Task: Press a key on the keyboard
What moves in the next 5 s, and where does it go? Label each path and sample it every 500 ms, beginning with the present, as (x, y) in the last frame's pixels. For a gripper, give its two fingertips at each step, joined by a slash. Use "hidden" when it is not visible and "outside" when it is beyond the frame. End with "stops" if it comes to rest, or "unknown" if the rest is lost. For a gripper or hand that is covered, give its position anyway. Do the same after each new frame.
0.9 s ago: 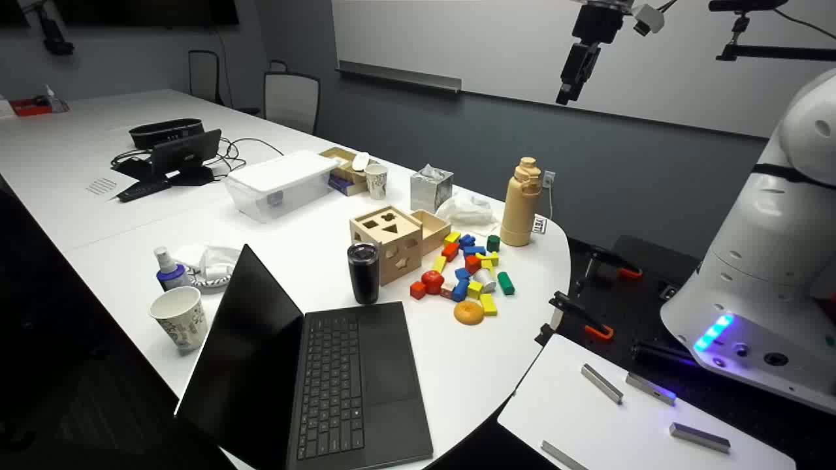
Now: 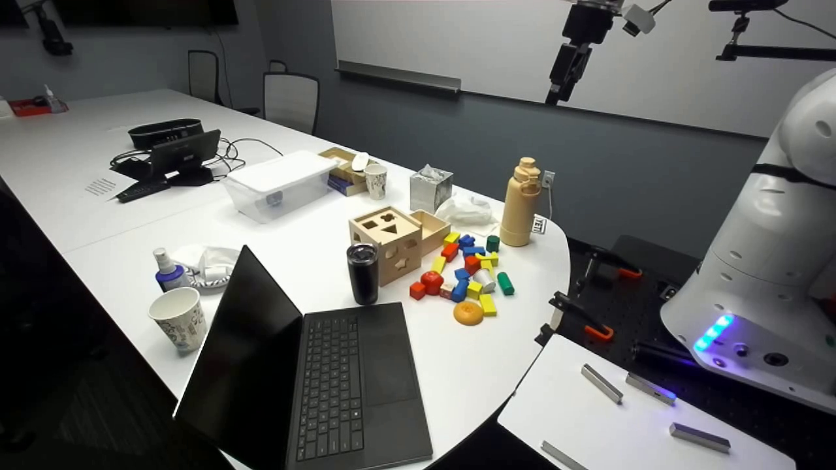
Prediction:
robot gripper: (550, 104)/(563, 101) (487, 161)/(498, 156) (424, 217)/(432, 212) (364, 272)/(369, 267) (346, 305)/(348, 303) (340, 317)/(343, 314) (338, 324)/(341, 322) (337, 331)/(339, 329) (332, 324)/(334, 321) (321, 294)/(324, 292) (311, 265)/(313, 262)

